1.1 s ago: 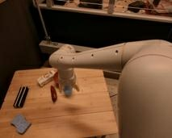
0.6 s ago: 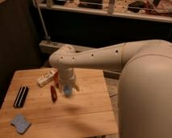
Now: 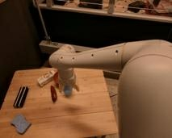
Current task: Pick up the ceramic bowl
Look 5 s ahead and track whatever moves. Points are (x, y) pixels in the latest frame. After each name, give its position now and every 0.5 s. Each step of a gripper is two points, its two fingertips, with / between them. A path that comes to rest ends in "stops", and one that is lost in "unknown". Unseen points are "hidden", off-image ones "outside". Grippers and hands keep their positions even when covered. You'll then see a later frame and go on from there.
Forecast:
red ceramic bowl: (62, 78) (62, 78) (62, 78) (62, 78) (62, 78) (62, 78) (62, 78) (61, 79) (60, 78) (61, 75) (62, 72)
robot's right gripper: (61, 90)/(77, 89) (61, 90)/(78, 89) (61, 90)/(77, 89) (60, 84)/(76, 81) (61, 73)/(76, 71) (63, 74)/(76, 71) (65, 78)/(75, 75) (67, 76)/(68, 76) (68, 74)/(69, 74) (71, 71)/(72, 71) (69, 67)/(71, 67)

